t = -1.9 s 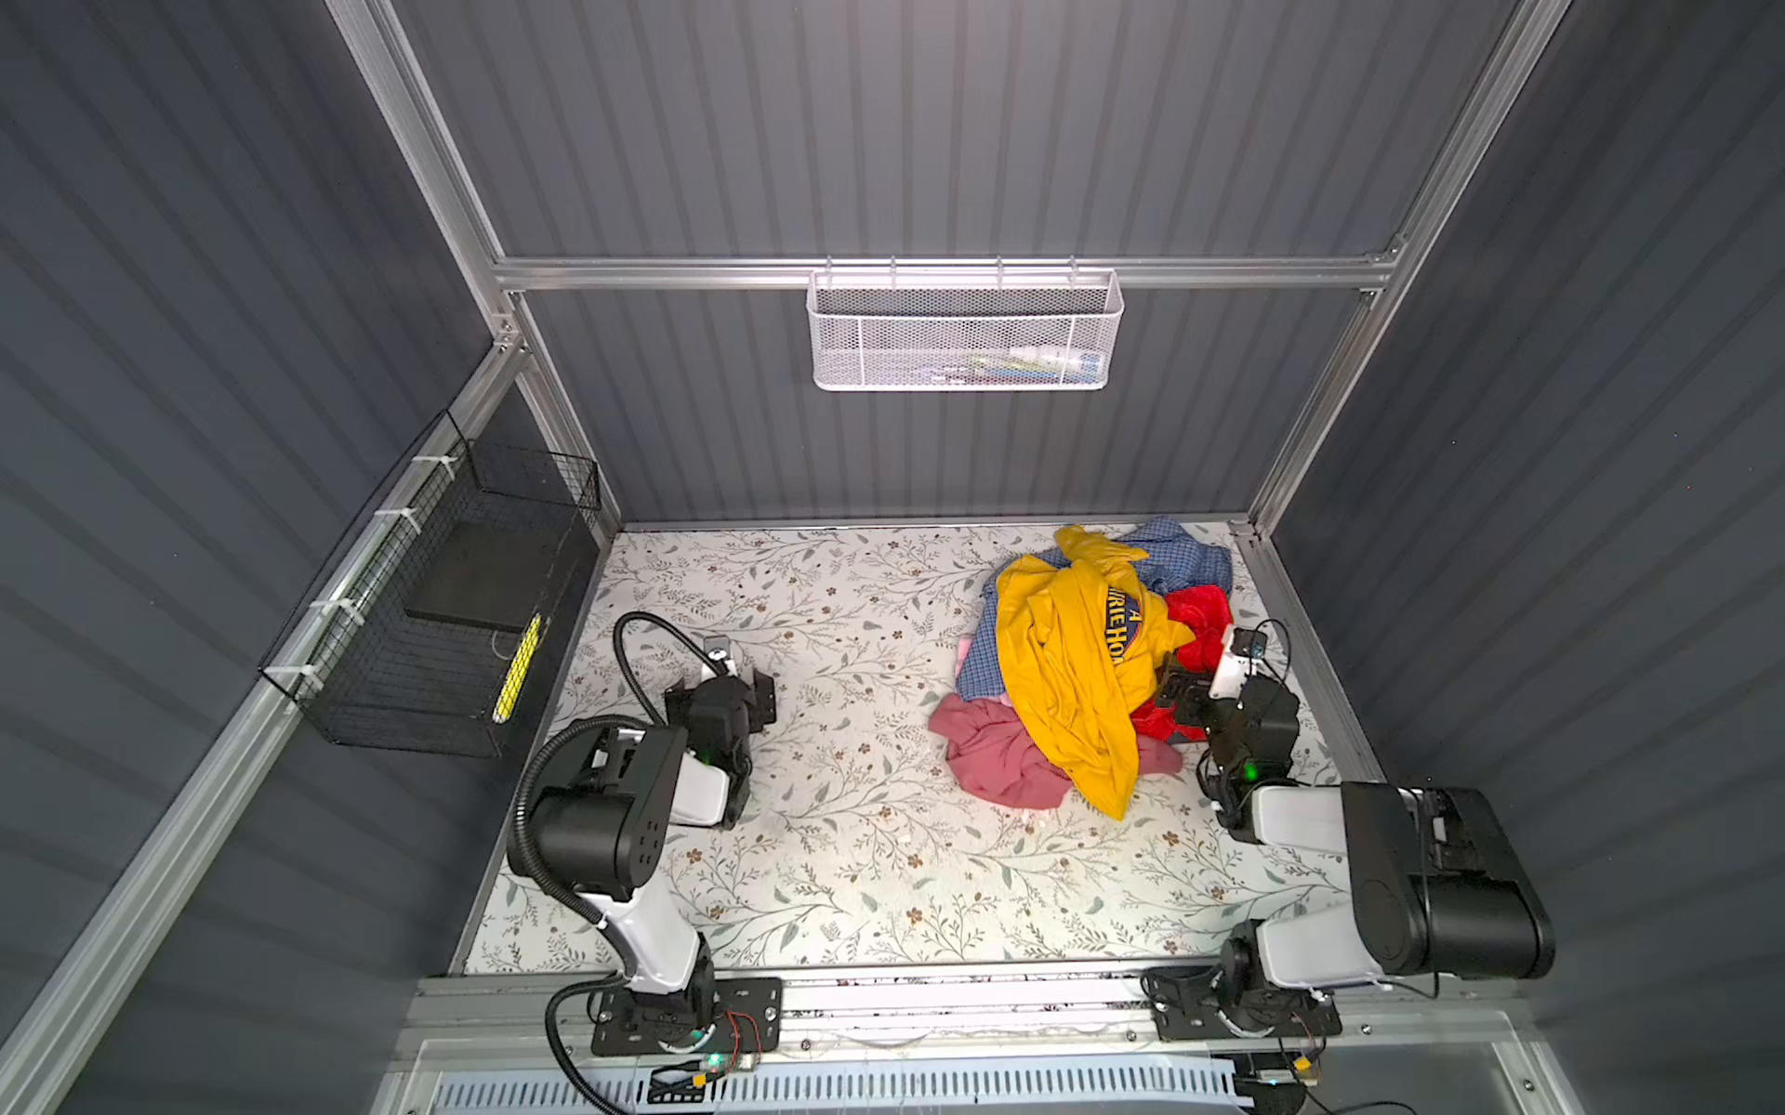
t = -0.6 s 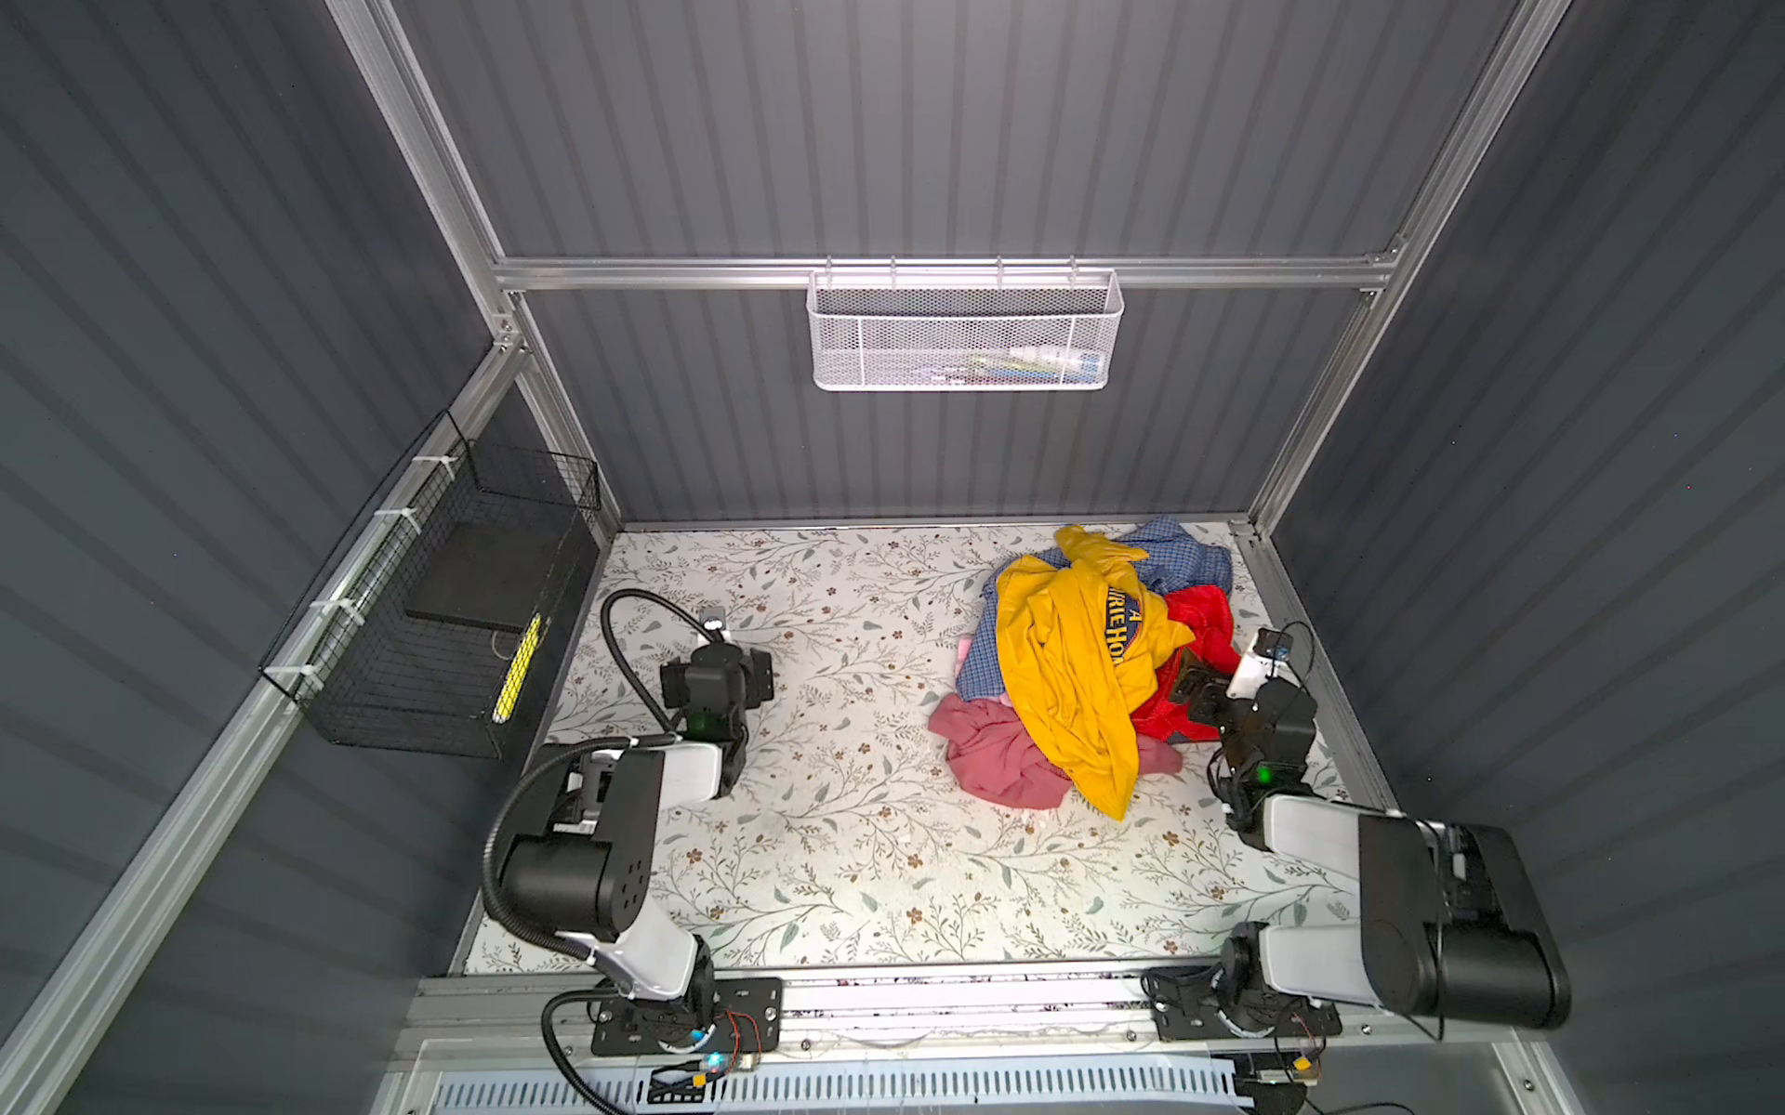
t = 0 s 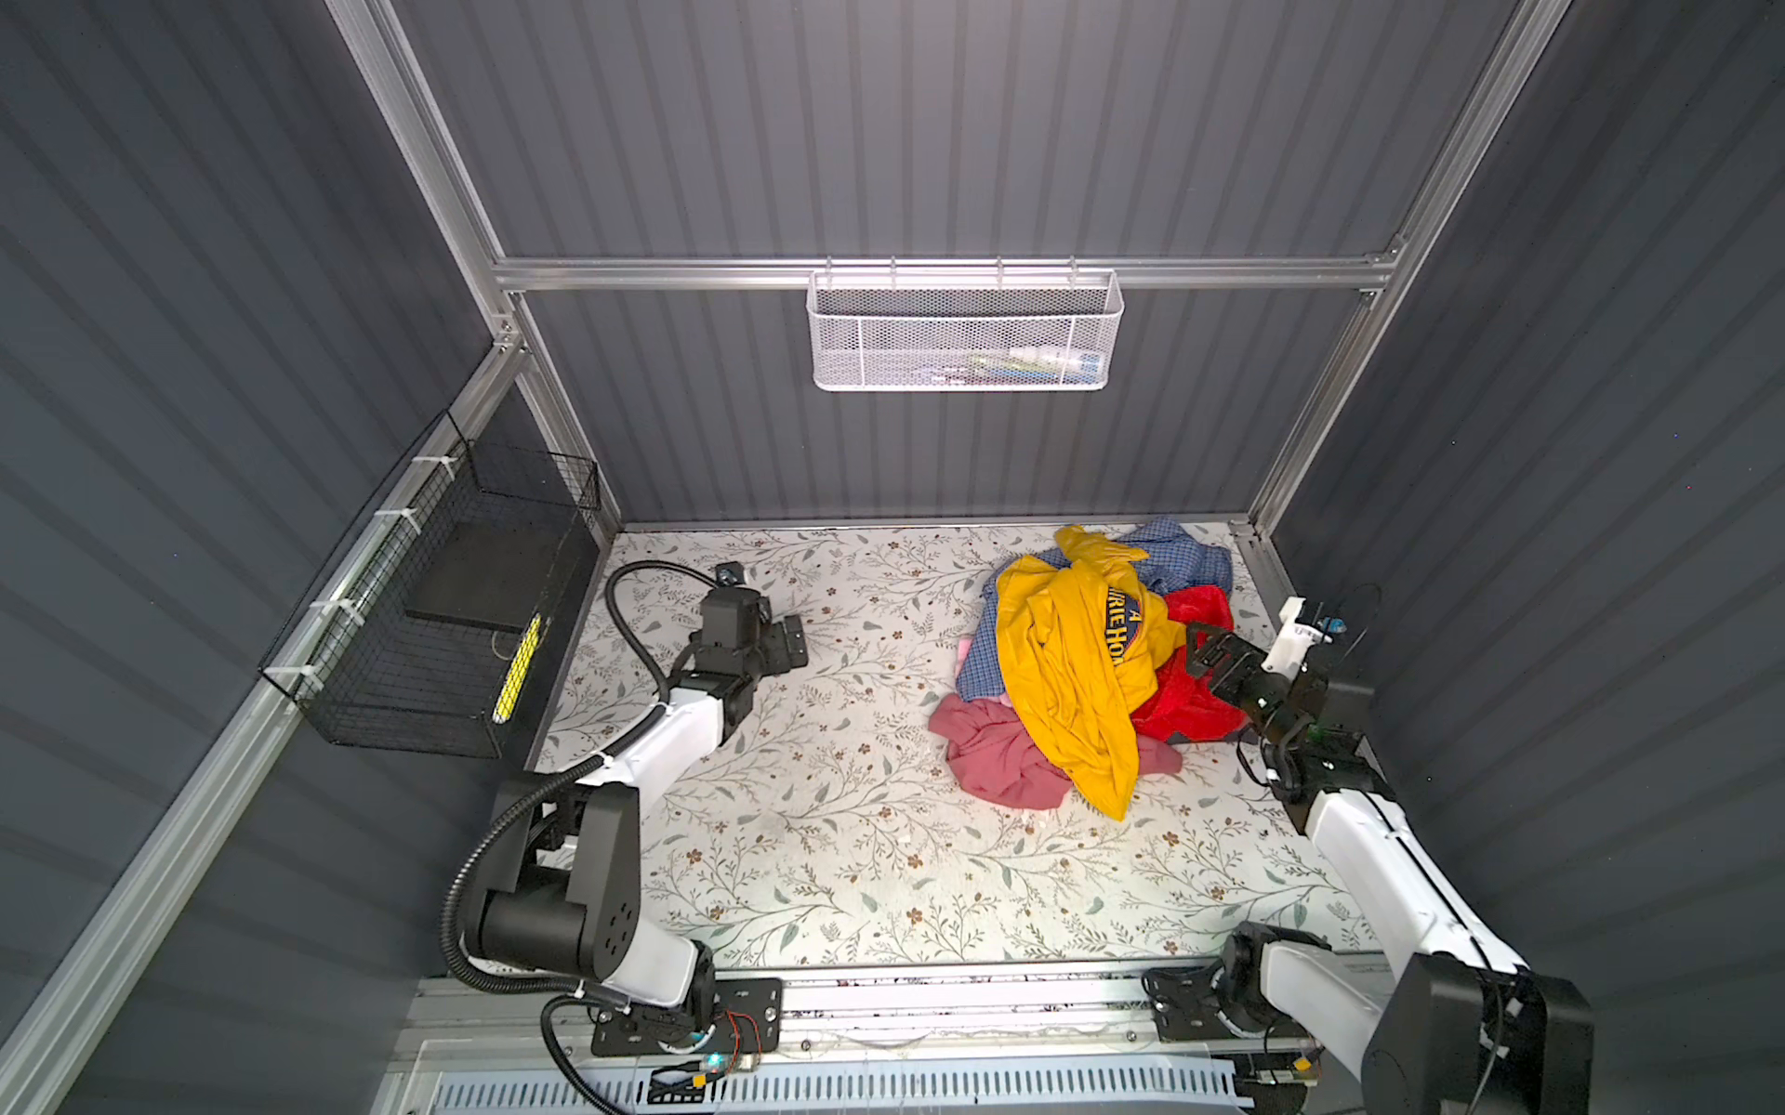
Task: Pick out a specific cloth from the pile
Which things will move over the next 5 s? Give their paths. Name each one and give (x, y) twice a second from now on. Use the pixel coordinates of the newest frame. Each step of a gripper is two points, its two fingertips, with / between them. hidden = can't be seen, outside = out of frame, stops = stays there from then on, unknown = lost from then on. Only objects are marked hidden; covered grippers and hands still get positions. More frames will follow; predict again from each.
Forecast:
dusty pink cloth: (1018, 750) (1018, 750) (1018, 750) (1018, 750) (1018, 749) (1020, 747) (1021, 745) (1041, 709) (1040, 661) (1012, 610) (910, 595)
robot's left gripper: (729, 637)/(795, 627) (797, 653)/(860, 651) (800, 651)/(862, 648) (792, 656)/(855, 652) (787, 665)/(850, 661) (783, 668)/(847, 664) (779, 665)/(843, 660) (778, 665)/(843, 660) (785, 665)/(849, 662) (781, 664)/(846, 660) (733, 663)/(802, 650)
robot's right gripper: (1191, 626)/(1243, 655) (1098, 630)/(1151, 630) (1010, 711)/(1054, 671) (985, 770)/(1010, 719) (978, 773)/(994, 730) (989, 762)/(992, 755) (984, 727)/(987, 723) (1047, 657)/(1050, 654) (1087, 579)/(1090, 578) (1072, 528)/(1073, 527) (906, 510)/(908, 509)

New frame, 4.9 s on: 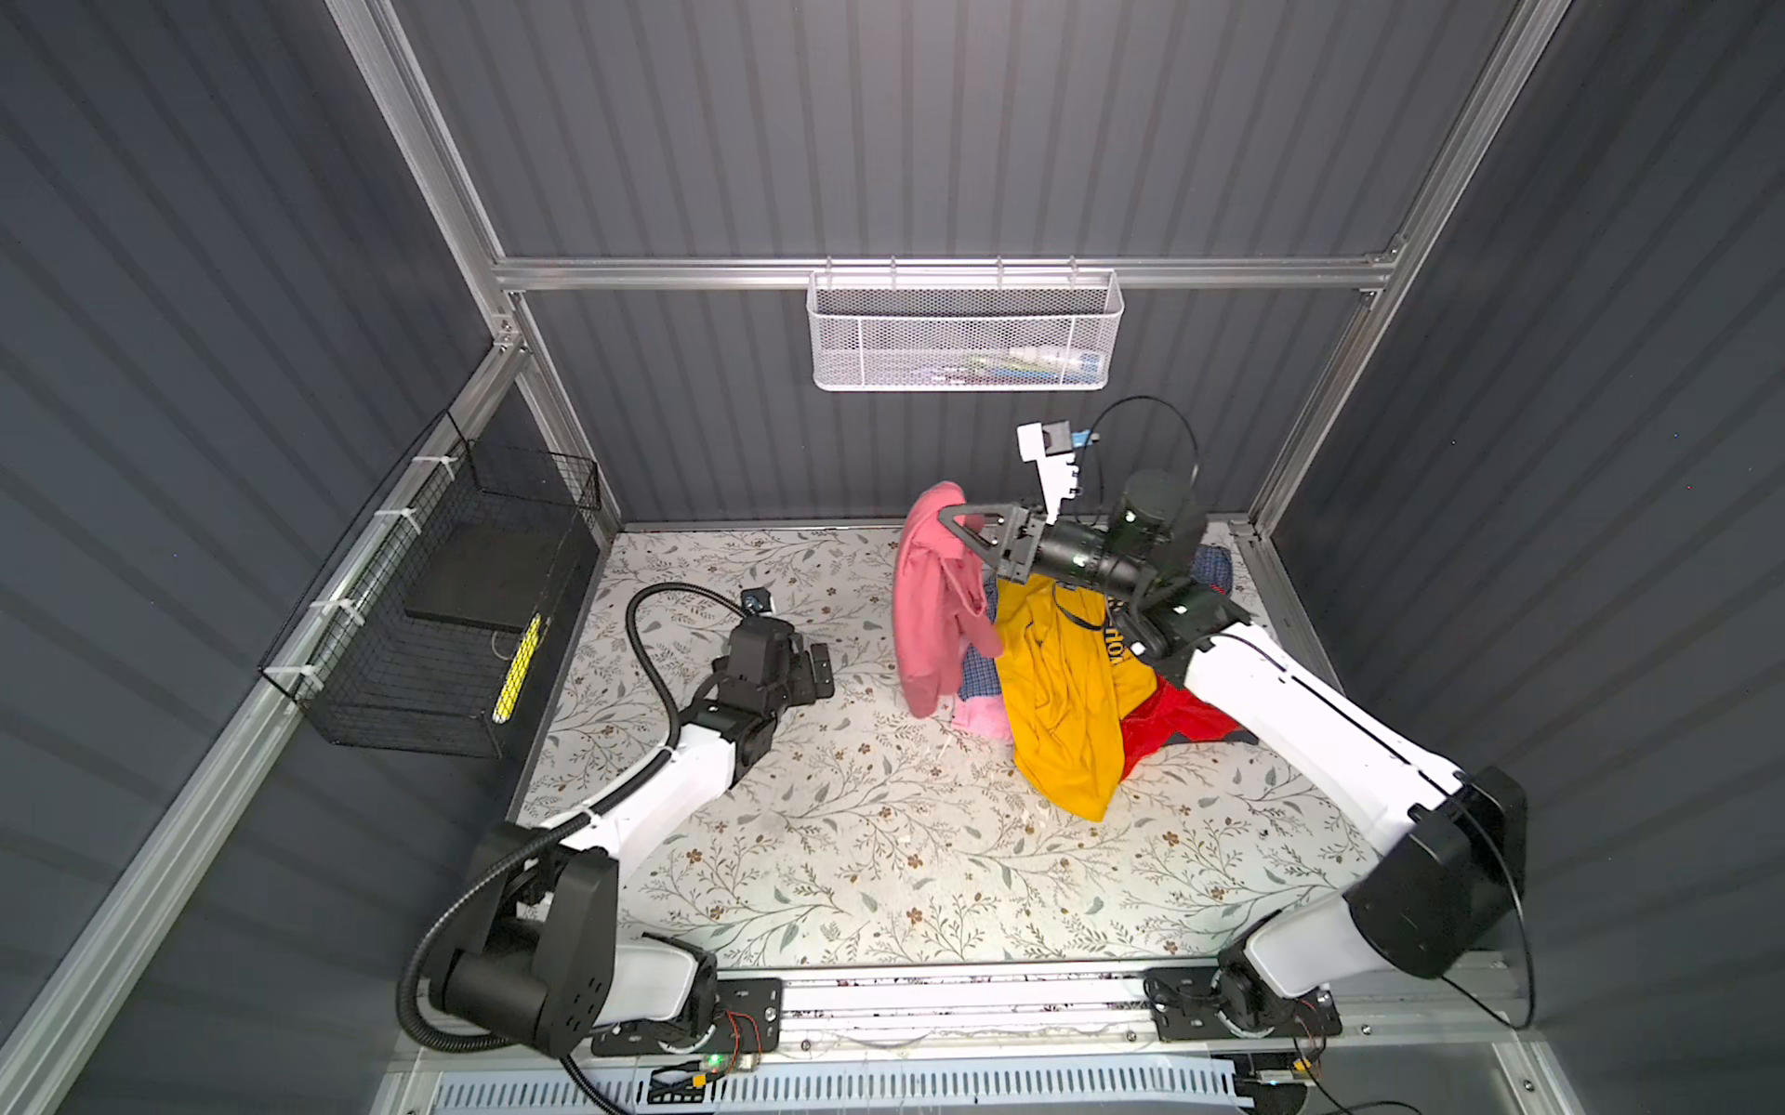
dusty pink cloth: (937, 594) (800, 599) (806, 691) (792, 722) (792, 728) (797, 728) (800, 725) (802, 721) (800, 683) (792, 608) (794, 630)
robot's left gripper: (749, 662)/(817, 653) (665, 696)/(737, 666) (645, 708)/(717, 672) (620, 723)/(692, 678) (638, 729)/(709, 689) (735, 689)/(804, 675) (770, 722)/(836, 718) (795, 710)/(807, 710) (797, 673)/(805, 676) (794, 602)/(799, 609) (787, 627)/(791, 634)
robot's right gripper: (940, 513)/(941, 512) (822, 534)/(824, 534) (826, 641)/(829, 639) (778, 710)/(780, 707) (801, 746)/(829, 712) (873, 698)/(920, 649) (977, 667)/(1036, 629) (1016, 679)/(1078, 645) (1031, 669)/(1096, 636) (1043, 653)/(1111, 622) (1050, 665)/(1118, 635)

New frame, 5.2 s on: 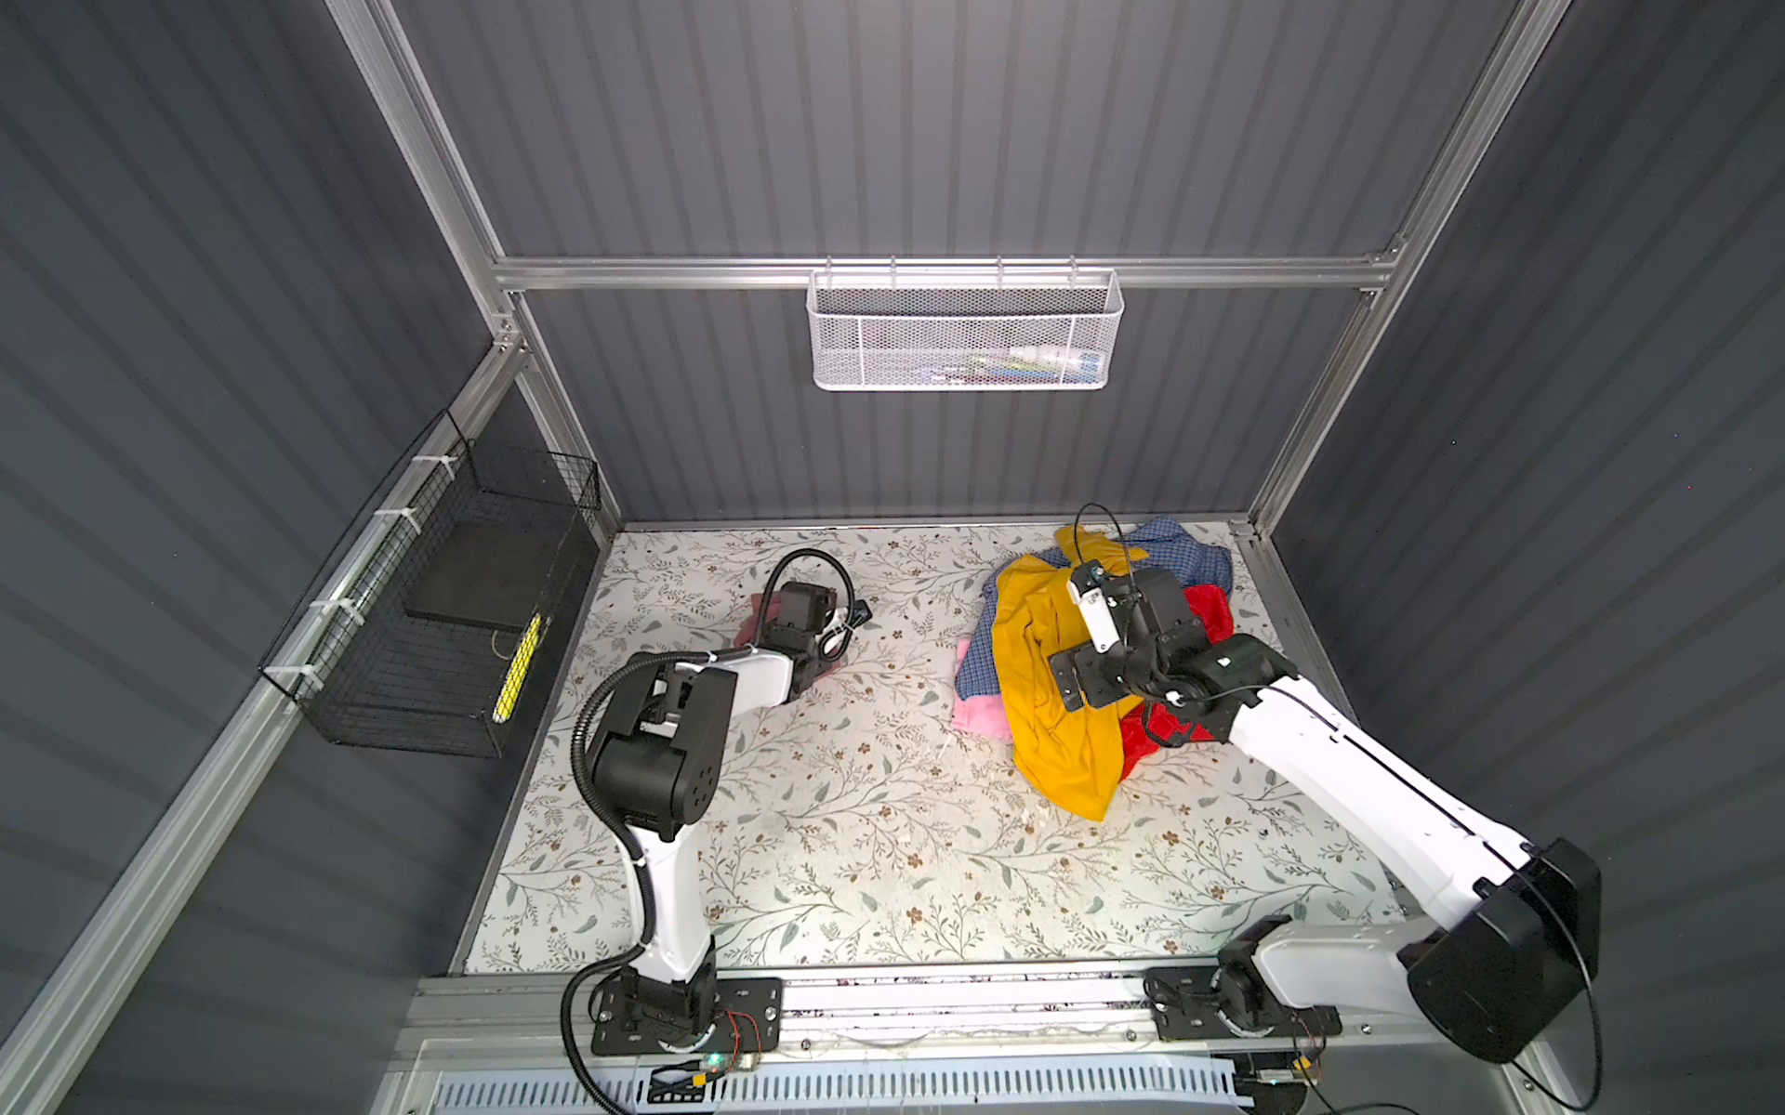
robot's left gripper: (795, 631)/(799, 638) (794, 633)/(802, 646) (772, 607)/(807, 650) (762, 594)/(809, 637) (747, 612)/(806, 644) (707, 649)/(779, 659) (654, 686)/(728, 670) (679, 686)/(742, 677) (686, 682)/(753, 676) stops
robot's right gripper: (1055, 668)/(1123, 640) (1072, 669)/(1143, 643) (1102, 655)/(1176, 633) (1137, 674)/(1213, 651) (1149, 678)/(1223, 665) (1168, 682)/(1239, 689) (1169, 656)/(1237, 665) stops

